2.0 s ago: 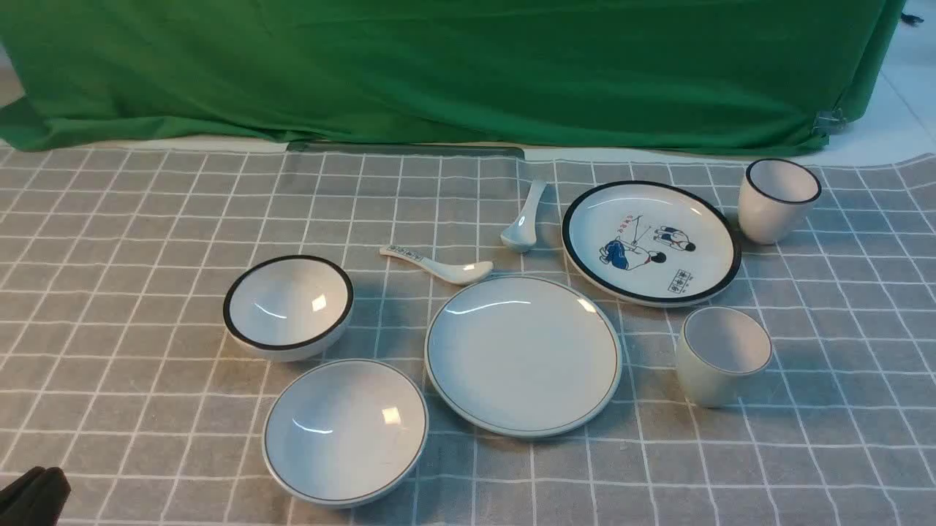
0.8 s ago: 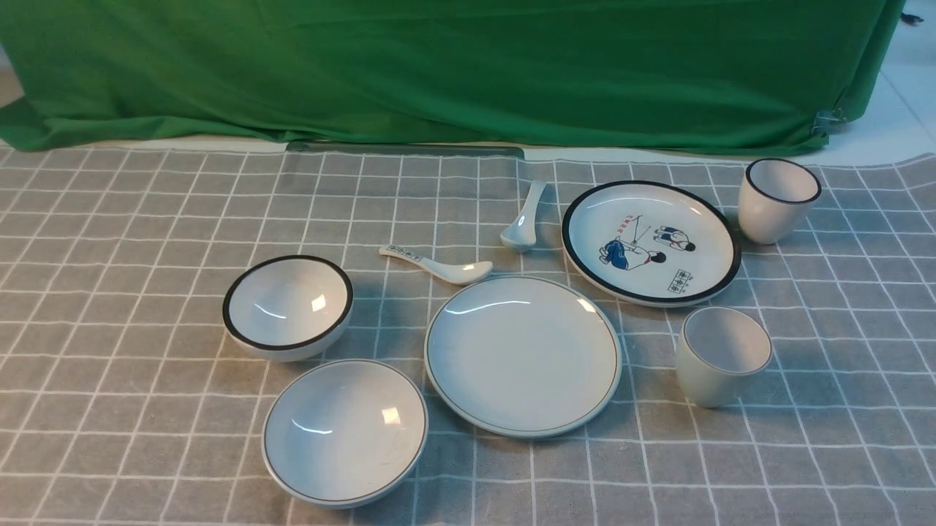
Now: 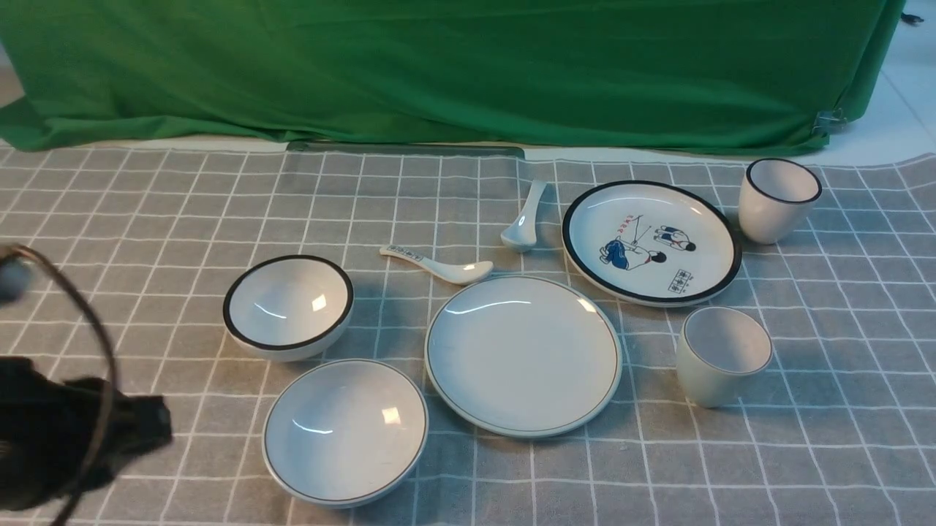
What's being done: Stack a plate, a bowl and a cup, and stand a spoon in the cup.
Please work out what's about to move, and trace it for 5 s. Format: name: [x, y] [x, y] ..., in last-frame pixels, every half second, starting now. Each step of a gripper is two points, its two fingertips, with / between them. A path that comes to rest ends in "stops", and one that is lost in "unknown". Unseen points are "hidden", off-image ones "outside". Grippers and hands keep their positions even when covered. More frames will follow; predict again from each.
pale bowl with thin rim: [345, 432] [345, 432] [345, 432] [343, 432] [422, 384] [516, 320] [522, 326] stops
pale cup with thin rim: [722, 355] [722, 355] [722, 355] [722, 355] [722, 355] [722, 355] [722, 355] [723, 355] [725, 356] [687, 332] [590, 272]
robot's left gripper: [152, 421]/[154, 421] [227, 458]/[227, 458] [257, 413]/[278, 416] [264, 431]/[304, 437] [356, 356]/[360, 356] [466, 313]/[469, 314] [470, 331]/[473, 331] [453, 319]/[491, 322] [393, 235]/[393, 235] [294, 383]/[295, 383] [282, 388]/[283, 388]
robot's right gripper: outside outside [871, 511]/[874, 509] [810, 484]/[813, 483] [807, 460]/[810, 459] [850, 414]/[853, 413] [845, 419]/[849, 418] [878, 335]/[884, 335] [768, 317]/[821, 311] [755, 340]/[763, 339] [620, 219]/[629, 217]

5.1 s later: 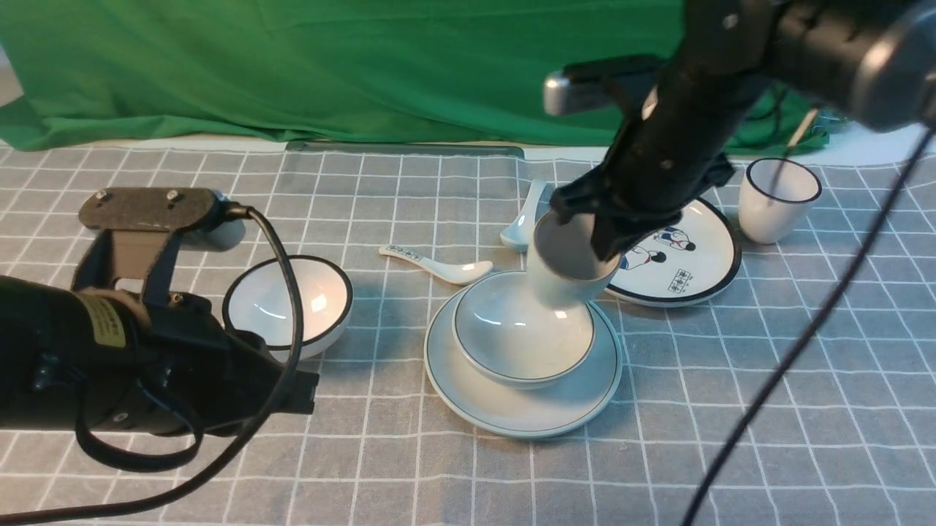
pale cup with thin rim: [570, 260] [540, 305] [538, 305] [531, 306] stops
robot's left gripper: [282, 388]/[283, 388] [282, 388]/[283, 388] [282, 388]/[283, 388] [282, 388]/[282, 388] [282, 388]/[282, 388] [279, 393]/[280, 393] [276, 402]/[277, 402] [270, 416]/[271, 416] [264, 429]/[265, 429] stops
robot's right gripper: [598, 235]/[607, 232] [559, 281]/[577, 275] [556, 279]/[573, 275] [554, 278]/[562, 276] [542, 279]/[565, 273] [602, 107]/[627, 107] [535, 133]/[577, 130] [518, 149]/[556, 143] [518, 196]/[552, 185] [510, 218]/[543, 204] [504, 249]/[535, 232]

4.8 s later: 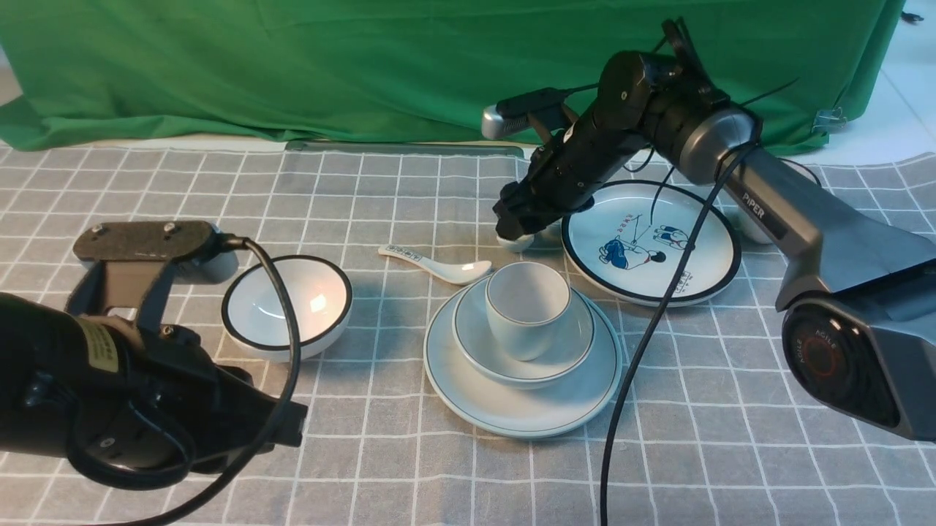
plain white spoon: [521, 221] [517, 231] [515, 237] [514, 237] [516, 236] [531, 223] [545, 197] [559, 108] hidden [670, 73] [586, 154]
robot's left gripper: [263, 430]/[264, 431] [263, 431]/[264, 431] [257, 428]/[258, 429] [249, 425]/[251, 425] [248, 424]/[249, 424] [246, 423]/[247, 423] [244, 422]/[246, 422] [235, 410]/[236, 410] [210, 389]/[211, 389] [198, 386]/[200, 386] [187, 379]/[189, 379]
robot's right gripper: [502, 229]/[534, 214] [503, 260]/[534, 245] [497, 208]/[532, 195] [501, 223]/[536, 211] [505, 229]/[532, 221] [519, 223]/[525, 221] [536, 174]/[543, 171] [570, 58]/[578, 55] outside outside [583, 161]/[593, 156]

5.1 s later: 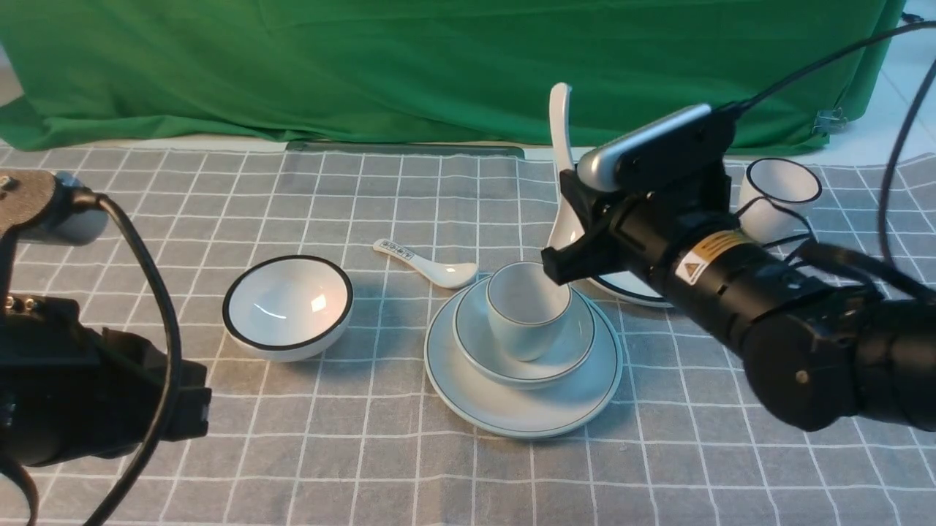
plain white spoon: [565, 174] [541, 217] [528, 245] [516, 261] stops
robot's left gripper: [187, 379]/[189, 379] [187, 378]/[188, 378] [187, 377]/[188, 378] [187, 377]/[188, 377] [181, 389]/[183, 390] [180, 392]/[181, 392] [204, 336]/[205, 336] [200, 340]/[201, 340] [91, 409]/[93, 409] [77, 366]/[78, 367] [3, 454]/[5, 454]
robot's right gripper: [570, 168]/[579, 163] [536, 213]/[546, 207] [529, 243]/[540, 235] [497, 255]/[524, 237] [553, 241]/[580, 219] [775, 202]/[778, 199] outside outside outside outside outside

